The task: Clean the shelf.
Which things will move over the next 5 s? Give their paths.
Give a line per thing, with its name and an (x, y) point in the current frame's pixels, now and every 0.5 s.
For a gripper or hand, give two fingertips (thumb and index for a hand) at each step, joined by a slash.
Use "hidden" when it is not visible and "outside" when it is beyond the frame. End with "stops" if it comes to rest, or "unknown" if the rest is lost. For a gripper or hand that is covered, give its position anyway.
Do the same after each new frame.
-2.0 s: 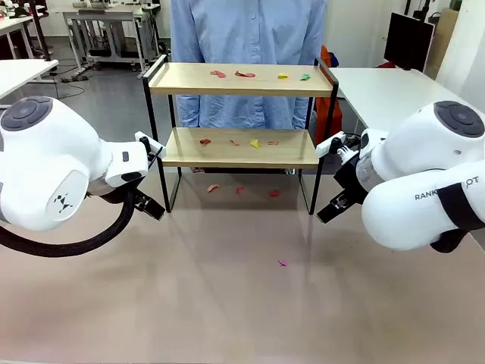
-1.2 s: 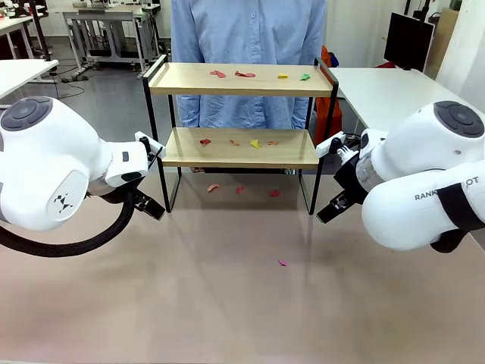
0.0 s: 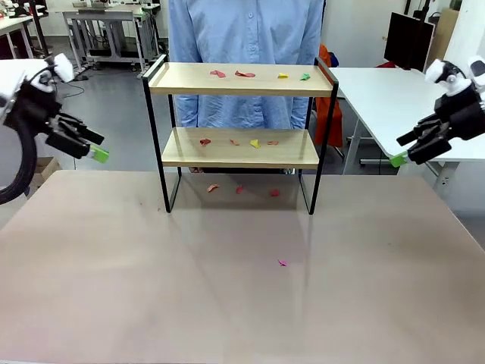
turquoise microfiber duster: hidden hidden hidden hidden hidden hidden hidden hidden (331, 125) (356, 101) (359, 93)
hand on the right: outside outside outside outside outside outside outside outside (335, 120)/(335, 132) (365, 96)/(373, 112) (367, 86)/(377, 107)
robot's left gripper: (104, 158)/(102, 140) (103, 159)/(102, 143) (101, 154)/(101, 140) (97, 136)/(98, 119) (96, 144)/(99, 124) (86, 140)/(92, 122) stops
robot's right gripper: (398, 146)/(392, 163) (398, 147)/(394, 165) (396, 139)/(393, 154) (391, 134)/(397, 149) (392, 142)/(400, 155) (405, 130)/(414, 145) stops

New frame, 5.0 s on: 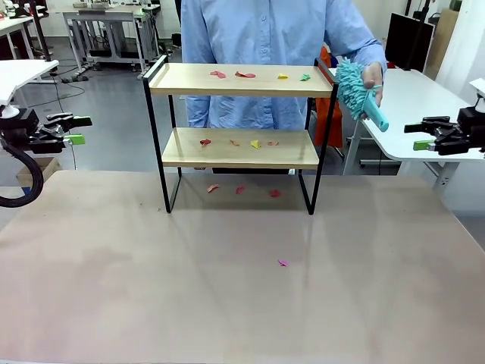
robot's right gripper: (406, 131)/(415, 145) (406, 131)/(415, 145) (414, 118)/(420, 130) (435, 72)/(416, 82) (416, 90)/(390, 99) (420, 89)/(391, 98) (410, 108)/(374, 115) (391, 125)/(367, 128) (382, 126)/(371, 127) (377, 127)/(372, 127) (376, 125)/(371, 125)

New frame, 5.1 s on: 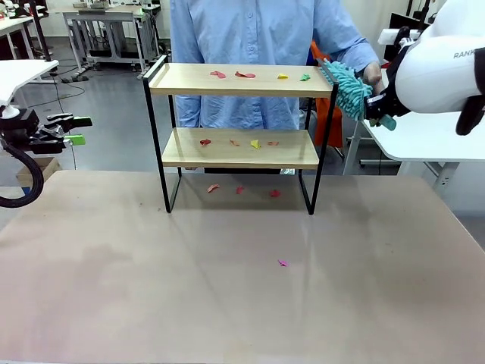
turquoise microfiber duster: (355, 94) (356, 99) (357, 105) (378, 158) (400, 212) (404, 253) stops
hand on the left: (199, 161)/(194, 169) (200, 161)/(195, 169) (201, 161)/(196, 169) (201, 161)/(196, 169) (201, 161)/(196, 169) (202, 161)/(196, 169) (209, 146)/(204, 154) (219, 127)/(214, 136) (251, 43)/(243, 42) (252, 57)/(245, 60) (253, 51)/(246, 53)
hand on the right: (366, 86)/(377, 99) (343, 136)/(351, 142) outside outside outside outside outside outside outside outside outside
robot's right gripper: (376, 125)/(371, 125) (376, 127)/(372, 127) (383, 131)/(379, 131) outside outside outside stops

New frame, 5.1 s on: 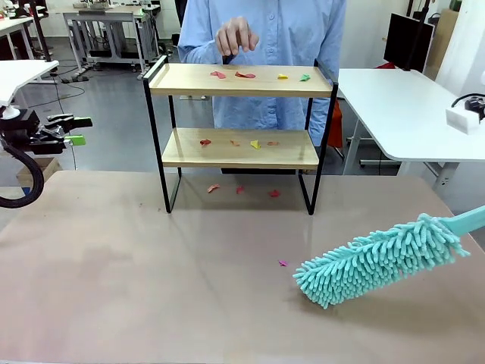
turquoise microfiber duster: (403, 256) (403, 256) (403, 256) (402, 255) (378, 233) (294, 156) (258, 119) (222, 82) (192, 40) (181, 31) (174, 46)
hand on the left: (253, 49)/(246, 51) (253, 54)/(246, 57) (253, 61)/(246, 64) (253, 60)/(246, 64) (253, 62)/(246, 67) (254, 61)/(247, 66) (253, 61)/(247, 66) (253, 60)/(247, 65) (228, 127)/(222, 136) outside outside
robot's right gripper: outside outside outside outside (483, 207)/outside (370, 153)/(369, 155) (321, 140)/(317, 141) (275, 107)/(268, 107) (214, 65)/(206, 63) (187, 51)/(179, 49) (174, 74)/(167, 71)

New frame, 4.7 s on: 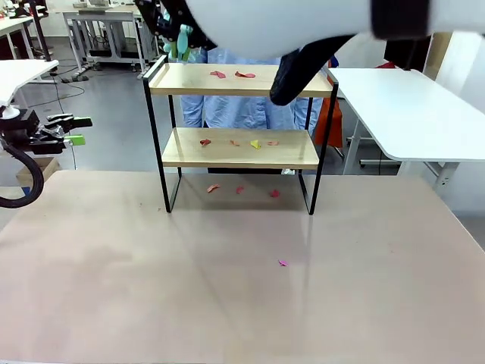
turquoise microfiber duster: (177, 33) (172, 54) (171, 65) (210, 63) (287, 62) (323, 62) (297, 76) (241, 103) (274, 195) (322, 259) (323, 262)
pink paper scrap: (217, 74) hidden hidden hidden hidden hidden (318, 213) stops
long red paper scrap: (245, 74) hidden hidden hidden hidden (351, 188) (339, 217) stops
yellow paper scrap: hidden hidden hidden hidden hidden (331, 173) (334, 220) stops
green paper scrap: hidden hidden hidden hidden (305, 77) hidden (305, 185) stops
robot's right gripper: (182, 58)/(175, 55) (166, 86)/(160, 84) (163, 90)/(156, 88) (200, 87)/(194, 84) (301, 90)/(296, 87) (331, 92)/(325, 89) (316, 55)/(309, 52) (264, 81)/(258, 78) (350, 213)/(347, 214) (405, 263)/(403, 265) (400, 263)/(399, 265)

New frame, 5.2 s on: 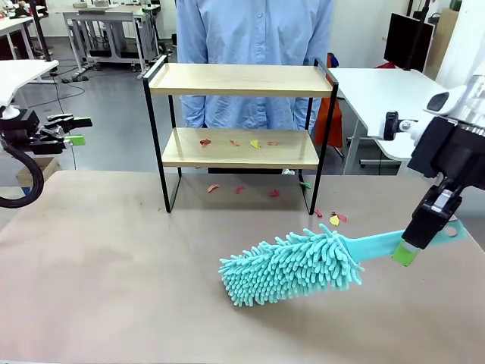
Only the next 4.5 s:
turquoise microfiber duster: (322, 262) (322, 262) (322, 262) (322, 262) (322, 262) (322, 262) (322, 262) (322, 262) (322, 262) (287, 237)
hand on the left: (205, 161)/(199, 168) outside (243, 171)/(235, 175) (248, 173)/(243, 183) (246, 170)/(241, 177) (246, 169)/(241, 177) (248, 171)/(244, 182) stops
robot's right gripper: (400, 263)/(399, 265) (401, 263)/(399, 265) (401, 262)/(399, 265) (401, 262)/(399, 265) (401, 262)/(399, 265) (401, 262)/(399, 265) (401, 262)/(399, 265) (401, 262)/(399, 265) (401, 262)/(399, 265) (351, 246)/(347, 247)

